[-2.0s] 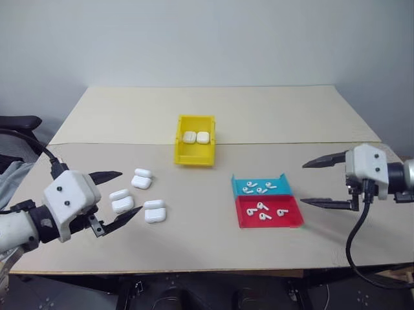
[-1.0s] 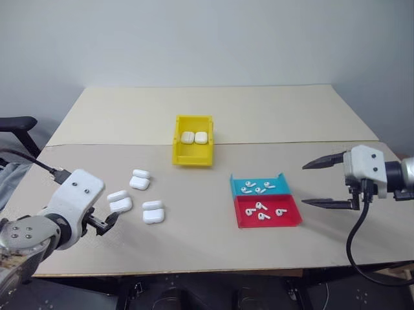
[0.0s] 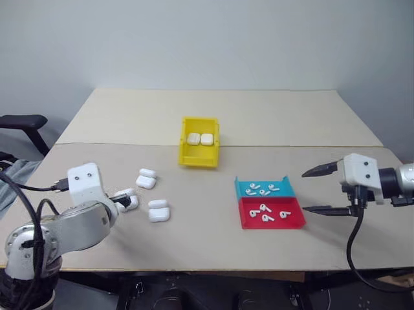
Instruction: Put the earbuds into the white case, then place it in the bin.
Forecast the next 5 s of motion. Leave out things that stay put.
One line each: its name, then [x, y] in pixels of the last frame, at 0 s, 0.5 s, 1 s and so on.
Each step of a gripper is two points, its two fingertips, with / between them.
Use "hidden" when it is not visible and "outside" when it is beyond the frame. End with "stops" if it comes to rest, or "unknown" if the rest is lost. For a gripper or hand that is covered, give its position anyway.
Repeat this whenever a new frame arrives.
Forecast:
white earbud charging case: [123, 201] [123, 201] [123, 201] [123, 201] [123, 201] [123, 201] [150, 156] [192, 173] [208, 194] [206, 208] [204, 211]
left gripper: [94, 204]/[130, 201] [103, 203]/[134, 199] [108, 202]/[140, 197] [111, 203]/[142, 197] [112, 204]/[143, 198] [114, 205]/[138, 200] [139, 153]/[163, 163] [184, 163]/[205, 185] [201, 181]/[221, 208] [199, 194]/[218, 223] [198, 197]/[217, 226]
right gripper: [301, 176]/[302, 208] [303, 178]/[303, 209] [306, 176]/[304, 208] [307, 177]/[305, 208] [307, 176]/[305, 207] [307, 175]/[304, 207] [303, 172]/[301, 206] [295, 185]/[303, 219] [286, 195]/[296, 224] [278, 203]/[287, 220] [277, 206]/[283, 219]

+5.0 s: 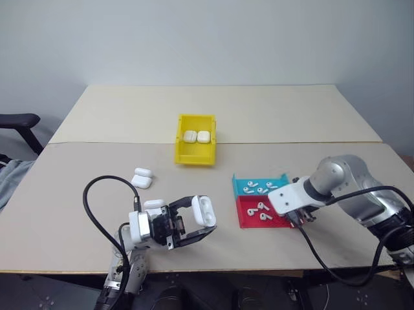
white earbud charging case: [204, 211] [205, 212] [206, 213] [206, 215] [207, 215] [207, 207] [209, 192] [213, 191] stops
white earbud: hidden hidden hidden hidden hidden hidden [256, 168] [232, 159] [223, 169] [219, 178] [218, 183]
left gripper: [198, 197]/[217, 226] [200, 198]/[218, 227] [201, 199]/[218, 228] [201, 200]/[218, 229] [202, 201]/[219, 230] [201, 193]/[220, 222] [201, 179]/[225, 211] [204, 175]/[228, 212] [205, 176]/[230, 214] stops
right gripper: [277, 206]/[283, 219] [277, 207]/[283, 218] [277, 207]/[282, 218] [277, 208]/[282, 217] [278, 208]/[281, 216] [273, 191]/[274, 199] [255, 160]/[254, 171] [229, 152]/[227, 166] [220, 162]/[219, 178] [214, 171]/[215, 187] [219, 175]/[222, 197]

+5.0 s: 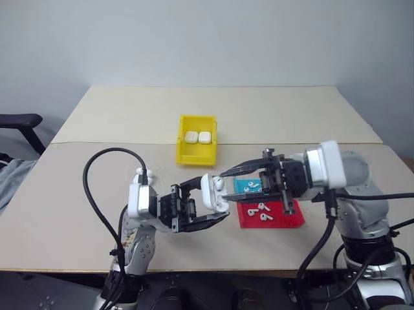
white earbud charging case: [215, 193] [191, 213] [194, 212] [197, 212] [198, 214] [200, 215] [201, 216] [209, 197] [220, 173] [225, 165] [225, 167]
white earbud: [218, 183] [193, 205] [197, 204] [200, 203] [200, 205] [202, 207] [202, 207] [212, 189] [224, 166] [229, 158] [230, 159]
white earbud: hidden [267, 185] [267, 185] [267, 185] [267, 185] [267, 185] [267, 185] [266, 169] [265, 150] [253, 153] [243, 164]
left gripper: [206, 178]/[230, 213] [185, 200]/[202, 230] [189, 198]/[207, 228] [192, 198]/[210, 227] [193, 200]/[210, 229] [195, 200]/[212, 231] [195, 201]/[212, 231] [203, 184]/[222, 214] [212, 162]/[234, 194] [216, 154]/[239, 187] [217, 156]/[240, 188]
right gripper: [219, 175]/[222, 197] [261, 167]/[264, 180] [263, 173]/[267, 185] [263, 179]/[268, 189] [263, 180]/[268, 189] [263, 180]/[267, 188] [263, 181]/[265, 187] [261, 166]/[262, 174] [259, 147]/[258, 158] [248, 150]/[246, 162] [238, 159]/[236, 173]

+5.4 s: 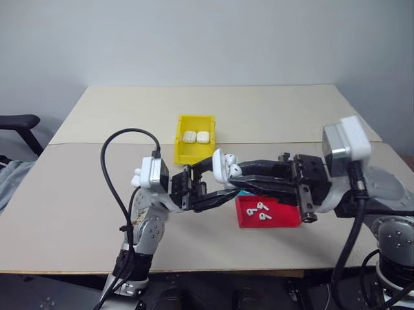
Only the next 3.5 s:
white earbud charging case: [225, 168] [225, 168] [226, 168] [241, 167] [245, 169] [236, 156] [206, 122] [199, 139]
white earbud: [230, 160] [230, 160] [230, 161] [244, 161] hidden hidden hidden hidden
white earbud: [234, 172] [233, 175] [232, 176] [246, 173] [250, 172] hidden hidden hidden
left gripper: [217, 157]/[240, 189] [217, 157]/[239, 189] [218, 157]/[239, 189] [235, 156]/[252, 184] [237, 157]/[256, 183] [229, 145]/[246, 170] [198, 120]/[216, 128] [188, 125]/[215, 126]
right gripper: [231, 167]/[228, 181] [232, 165]/[230, 183] [246, 154]/[243, 171] [221, 132]/[222, 136] [206, 160]/[207, 163] [226, 140]/[226, 142] [253, 136]/[254, 138] [262, 142]/[263, 145]

